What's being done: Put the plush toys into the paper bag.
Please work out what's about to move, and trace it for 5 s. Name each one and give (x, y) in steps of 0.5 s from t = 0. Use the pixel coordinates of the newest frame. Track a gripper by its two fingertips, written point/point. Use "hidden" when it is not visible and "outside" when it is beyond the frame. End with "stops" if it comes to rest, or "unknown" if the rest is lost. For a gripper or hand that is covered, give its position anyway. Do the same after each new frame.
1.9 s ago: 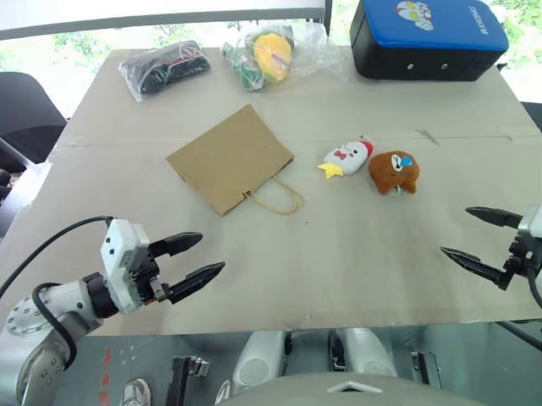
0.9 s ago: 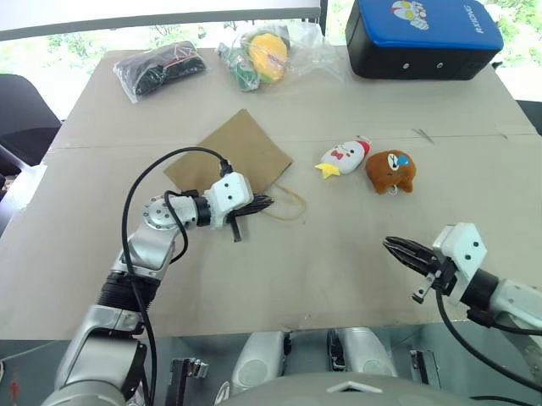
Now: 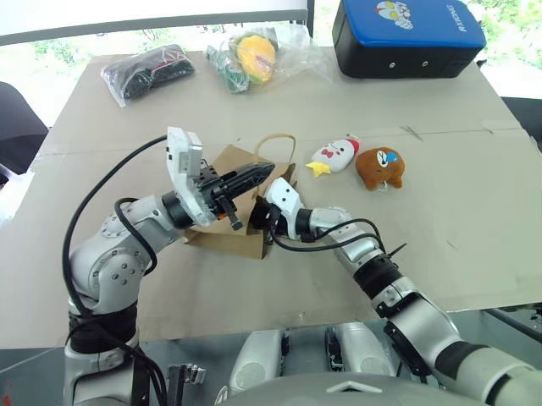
brown paper bag: (241, 202) (227, 201) (226, 188) (227, 190) (236, 191) (238, 188) (237, 176) (243, 180) (241, 177) (229, 177) (234, 184)
white plush toy with yellow star: (334, 156) (326, 157) (330, 157) (332, 156) (335, 147) (339, 128) (307, 141) (264, 175) (258, 179) (231, 154) (240, 166)
brown bear plush toy: (379, 168) (371, 168) (375, 169) (377, 168) (378, 167) (378, 167) (378, 167) (381, 166) (381, 166) (378, 163) (358, 150)
left gripper: (272, 164)/(275, 166) (219, 138)/(223, 140) (202, 104)/(206, 106) (205, 113)/(209, 115) (210, 126)/(213, 128) (209, 123)/(212, 125) (221, 113)/(225, 115) (239, 118)/(242, 120) (204, 101)/(208, 103) (168, 99)/(171, 101) (187, 106)/(191, 108)
right gripper: (240, 208)/(238, 213) (225, 206)/(224, 214) (238, 186)/(230, 206) (264, 175)/(254, 207) (311, 148)/(296, 180) (335, 128)/(328, 143) (311, 131)/(308, 150) (262, 165)/(262, 187) (306, 134)/(303, 170) (380, 131)/(367, 156) (360, 141)/(357, 152)

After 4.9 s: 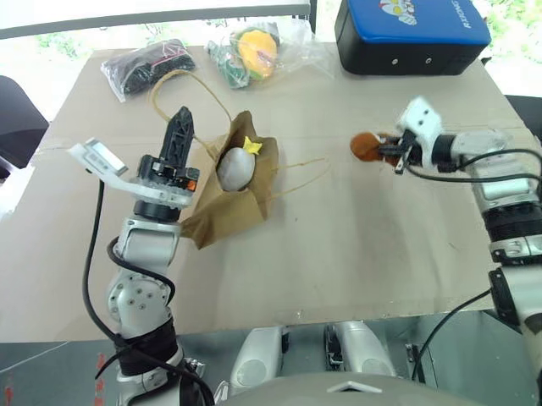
brown paper bag: (231, 184) (243, 184) (245, 194) (238, 190) (235, 188) (243, 166) (265, 182) (287, 157) (301, 148) (301, 145) (298, 140)
white plush toy with yellow star: (238, 167) (249, 162) (256, 174) (254, 178) (253, 176) (273, 148) (281, 166) (304, 147) (314, 140) (311, 134) (305, 126)
brown bear plush toy: (373, 148) (294, 160) (264, 179) (245, 177) (238, 174) (239, 144) (255, 173) (281, 155) (295, 148) (293, 143) (288, 134)
left gripper: (183, 107)/(186, 108) (205, 105)/(209, 107) (209, 114)/(213, 115) (194, 109)/(197, 110) (189, 105)/(193, 107) (164, 74)/(168, 75) (215, 118)/(218, 120) (231, 120)/(235, 121) (229, 148)/(243, 159) (253, 170)/(279, 185) (274, 168)/(288, 175)
right gripper: (378, 140)/(373, 150) (291, 149)/(289, 159) (250, 164)/(258, 198) (327, 170)/(319, 197) (306, 180)/(303, 187) (288, 79)/(286, 82) (305, 111)/(303, 117) (319, 106)/(318, 111) (364, 135)/(358, 150) (332, 163)/(328, 174) (326, 162)/(318, 175)

